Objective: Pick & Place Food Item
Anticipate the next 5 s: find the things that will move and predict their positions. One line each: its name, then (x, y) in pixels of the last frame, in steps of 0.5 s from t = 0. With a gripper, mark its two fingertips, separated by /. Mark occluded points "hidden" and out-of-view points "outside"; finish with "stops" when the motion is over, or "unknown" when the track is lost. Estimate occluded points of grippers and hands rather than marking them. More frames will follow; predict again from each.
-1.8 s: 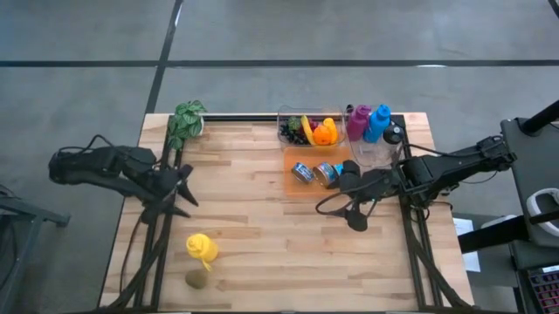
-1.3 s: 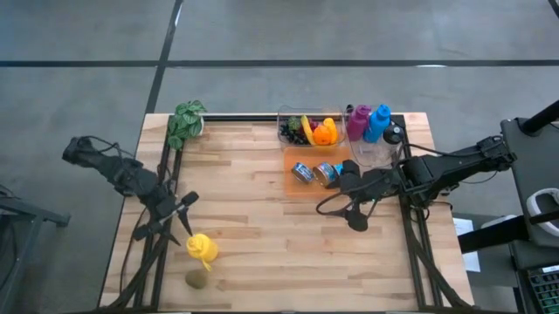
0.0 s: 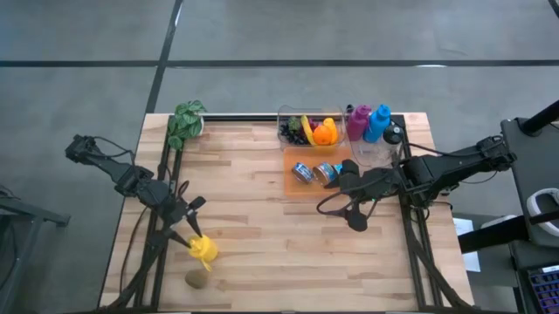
yellow bottle: (204, 249) (204, 249) (204, 249) (204, 249) (205, 250) (220, 249) (244, 246) (268, 243) (292, 242) stops
robot's left gripper: (202, 238)/(191, 248) (199, 242)/(189, 249) (200, 243)/(192, 250) (198, 244)/(194, 248) (198, 245)/(195, 248) (209, 237)/(206, 240) (238, 244)/(236, 247) (269, 243)/(266, 246) (295, 238)/(293, 241) stops
robot's right gripper: (326, 213)/(325, 189) (326, 213)/(324, 189) (326, 213)/(324, 189) (326, 213)/(324, 189) (326, 213)/(324, 189) (326, 213)/(325, 189) (327, 216)/(325, 192) (332, 226)/(327, 204) stops

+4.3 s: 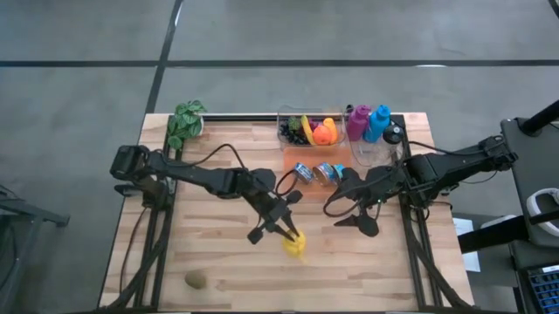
robot's left gripper: (297, 238)/(294, 241) (297, 238)/(294, 241) (299, 240)/(296, 243) (300, 239)/(294, 244) (298, 236)/(292, 242) (271, 231)/(268, 236) (253, 230)/(253, 230) stops
robot's right gripper: (334, 225)/(329, 202) (335, 225)/(329, 202) (335, 225)/(329, 202) (335, 225)/(329, 202) (335, 225)/(329, 202) (332, 228)/(325, 204) (322, 236)/(312, 213) (302, 243)/(293, 223) (295, 249)/(287, 236) (293, 246)/(290, 239) (293, 244)/(291, 240)

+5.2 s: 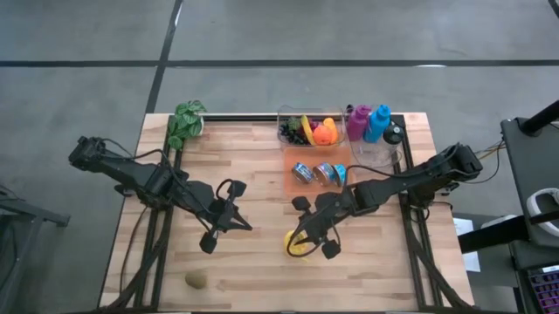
yellow bottle: (296, 243) (296, 242) (302, 216) (334, 168) (356, 140) (363, 137) (362, 140) (362, 143) stops
robot's left gripper: (252, 228)/(252, 229) (252, 228)/(252, 229) (252, 228)/(252, 229) (252, 228)/(252, 229) (252, 228)/(252, 229) (252, 228)/(252, 229) (252, 228)/(252, 229) (252, 228)/(252, 229) (251, 228)/(251, 229) (231, 244)/(231, 244) (209, 261)/(209, 262)
robot's right gripper: (294, 245)/(292, 240) (293, 241)/(291, 238) (300, 217)/(299, 214) (335, 160)/(336, 157) (362, 125)/(364, 122) (370, 119)/(373, 117) (367, 124)/(369, 122) (365, 127)/(370, 124) (363, 127)/(372, 123) (357, 133)/(363, 128) (346, 157)/(347, 157)

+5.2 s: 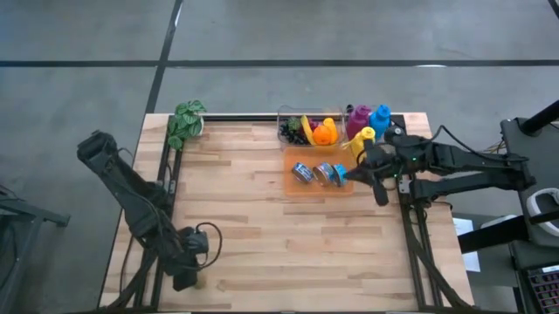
brown kiwi: (196, 279) (196, 279) (195, 279) hidden (224, 246) (228, 246) (234, 246) (239, 246) stops
robot's left gripper: (201, 269)/(201, 269) (187, 289)/(188, 290) (186, 295)/(186, 295) (193, 284)/(193, 284) (210, 260)/(210, 261) (233, 239)/(233, 239) (238, 236)/(238, 236) (235, 252)/(235, 253) (237, 249)/(237, 250) (237, 249)/(236, 249) (238, 247)/(233, 253)
robot's right gripper: (343, 173)/(343, 173) (336, 190)/(336, 190) stops

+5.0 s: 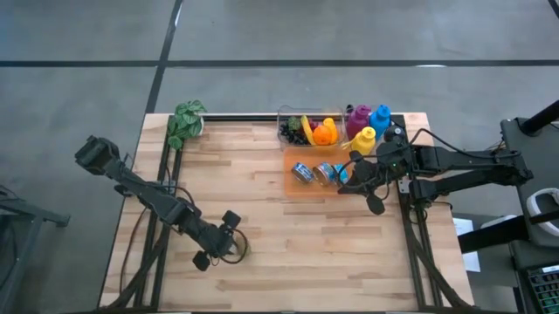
brown kiwi: (240, 247) (241, 246) (243, 246) (244, 245) (267, 186) (285, 141) (294, 130) (295, 133) (295, 136) stops
robot's left gripper: (238, 247)/(233, 253) (247, 240)/(237, 253) (249, 239)/(239, 252) (249, 240)/(243, 249) (274, 197)/(272, 208) (284, 131)/(287, 140) (296, 123)/(300, 133) (294, 118)/(301, 132) (293, 121)/(295, 127) (266, 146)/(266, 146) (235, 155)/(235, 155)

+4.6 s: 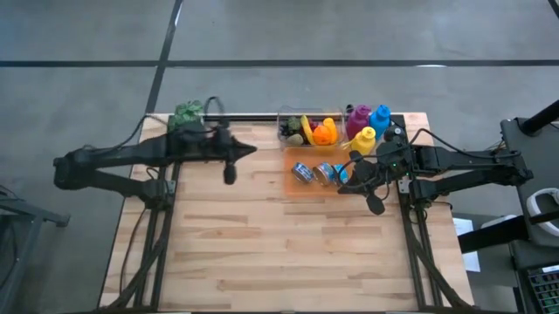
robot's left gripper: (259, 148)/(259, 149) (231, 156)/(231, 156) (217, 165)/(217, 165) (213, 170)/(213, 170) (219, 175)/(219, 175) stops
robot's right gripper: (338, 193)/(338, 193) (338, 194)/(338, 193) (338, 193)/(338, 193) (338, 193)/(338, 193) (337, 193)/(337, 193) (345, 207)/(345, 207) (366, 205)/(366, 205) (390, 206)/(390, 206) (384, 206)/(384, 206) (388, 209)/(388, 209) (373, 215)/(373, 215)

